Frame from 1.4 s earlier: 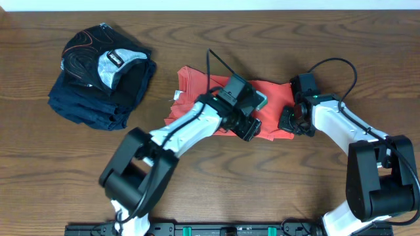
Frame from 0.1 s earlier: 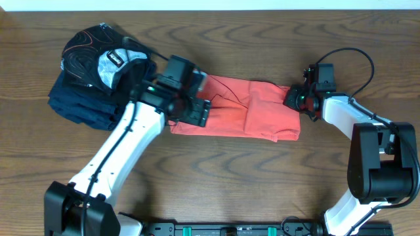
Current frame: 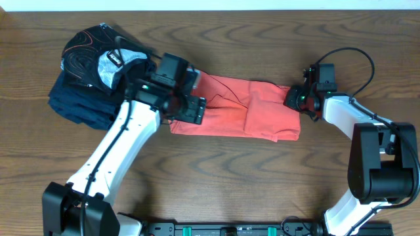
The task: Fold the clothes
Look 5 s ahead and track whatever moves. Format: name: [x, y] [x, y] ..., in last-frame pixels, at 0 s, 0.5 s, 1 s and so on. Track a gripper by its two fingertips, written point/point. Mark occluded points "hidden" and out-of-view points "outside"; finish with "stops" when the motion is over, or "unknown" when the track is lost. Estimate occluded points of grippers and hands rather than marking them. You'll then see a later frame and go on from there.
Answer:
red t-shirt: [234, 107] [234, 107] [234, 107] [233, 108] [225, 117] [218, 119] [218, 117] [226, 117] [225, 122] [224, 120] [226, 118]
robot's left gripper: [179, 107]/[203, 112] [167, 104]/[191, 105] [169, 105]/[189, 102] [192, 102]/[206, 101] [195, 116]/[197, 116] [166, 100]/[167, 100] [215, 105]/[217, 106] [227, 118]/[238, 120] [222, 115]/[245, 115] [197, 99]/[211, 99] [199, 127]/[209, 128]
robot's right gripper: [288, 100]/[288, 100] [281, 106]/[281, 106] [276, 120]/[276, 120] [275, 119]/[275, 119] [278, 123]/[278, 123] [298, 102]/[298, 102] [298, 103]/[298, 103] [298, 104]/[298, 104] [295, 106]/[299, 107] [250, 108]/[259, 106] [247, 115]/[254, 114]

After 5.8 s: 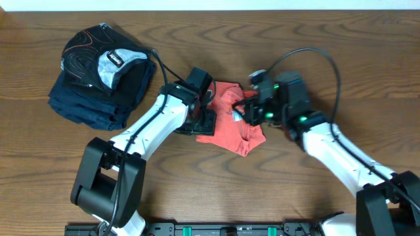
red t-shirt: [229, 117] [229, 117] [229, 117] [230, 117] [232, 116] [236, 113] [237, 113] [239, 113] [239, 115] [239, 116] [239, 119]
robot's left gripper: [196, 131]/[213, 132] [177, 120]/[201, 119] [176, 120]/[201, 120] [176, 120]/[201, 120] [176, 120]/[202, 120] [176, 124]/[202, 124] [187, 123]/[211, 127] [198, 142]/[220, 148] [210, 144]/[211, 144] [199, 137]/[215, 142] [217, 113]/[223, 115]
robot's right gripper: [231, 107]/[239, 104] [228, 102]/[238, 98] [255, 93]/[267, 91] [251, 91]/[267, 89] [269, 86]/[269, 86] [265, 112]/[275, 113] [256, 135]/[259, 135] [270, 131]/[270, 131] [273, 132]/[274, 132] [271, 114]/[274, 114] [250, 109]/[250, 109]

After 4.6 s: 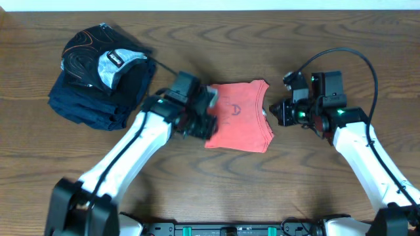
red t-shirt: [239, 116] [239, 119] [249, 124] [253, 125] [270, 120] [270, 121] [270, 121] [270, 117] [275, 115] [276, 116] [264, 124]
robot's left gripper: [205, 123]/[218, 128] [215, 121]/[221, 123] [208, 126]/[221, 131] [208, 112]/[225, 119] [207, 112]/[226, 119] [213, 105]/[233, 112] [227, 121]/[228, 121] [222, 127]/[229, 129] [227, 113]/[243, 120] [247, 133]/[248, 134] [239, 148]/[239, 149]
robot's right gripper: [269, 107]/[270, 107] [251, 118]/[251, 118] [270, 123]/[270, 123] [270, 143]/[270, 143] [312, 112]/[312, 112] [293, 109]/[293, 109] [282, 128]/[282, 128] [284, 125]/[284, 125] [284, 111]/[288, 112] [281, 116]/[285, 117] [284, 131]/[284, 131]

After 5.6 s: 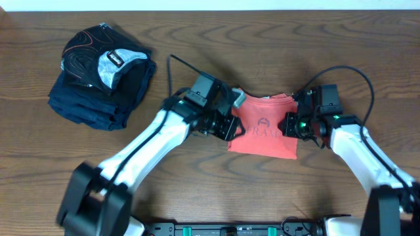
red t-shirt: [264, 125] [264, 126] [264, 126] [263, 127] [263, 127] [264, 127] [250, 107] [200, 55] [113, 37] [110, 56] [108, 57]
robot's left gripper: [237, 128]/[245, 131] [241, 121]/[243, 122] [216, 113]/[224, 115] [211, 112]/[232, 116] [223, 125]/[241, 125] [249, 131]/[261, 131] [249, 131]/[250, 131] [184, 49]/[185, 49] [107, 48]/[108, 47] [94, 76]/[108, 61] [66, 65]/[68, 63]
robot's right gripper: [278, 125]/[280, 126] [271, 130]/[271, 130] [273, 138]/[274, 139] [275, 112]/[276, 112] [280, 132]/[280, 132] [279, 131]/[279, 131] [285, 138]/[285, 138] [307, 108]/[307, 108] [305, 113]/[305, 113] [305, 118]/[305, 118] [305, 114]/[305, 114]

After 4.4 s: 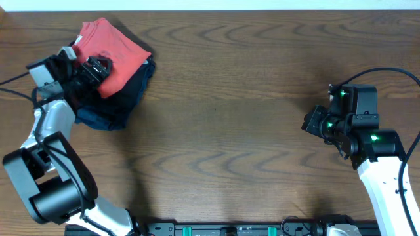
red t-shirt: [110, 56] [108, 57] [107, 57] [101, 57] [93, 57] [85, 56] stops
robot's left gripper: [96, 75]/[109, 61] [64, 72]/[70, 65] [119, 54]/[122, 54] [83, 68]/[85, 68] [77, 76]/[95, 69] [106, 104]/[132, 100] [110, 139]/[145, 135] stops
robot's right gripper: [305, 117]/[305, 117] [305, 116]/[305, 116] [305, 112]/[305, 112] [301, 118]/[301, 118] [300, 120]/[300, 120] [311, 86]/[324, 86] [306, 103]/[344, 97] [302, 120]/[338, 115] [309, 107]/[351, 96] [299, 140]/[339, 128] [290, 141]/[325, 131]

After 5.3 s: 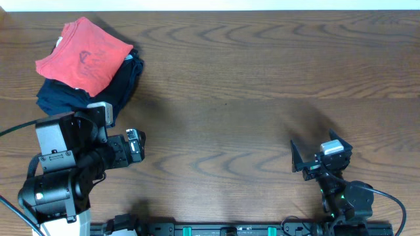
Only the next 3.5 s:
robot's left gripper: [109, 139]/[144, 135] [109, 139]/[144, 135] [108, 126]/[144, 124] [109, 107]/[150, 114] [124, 129]/[160, 136] [132, 130]/[165, 138] stops

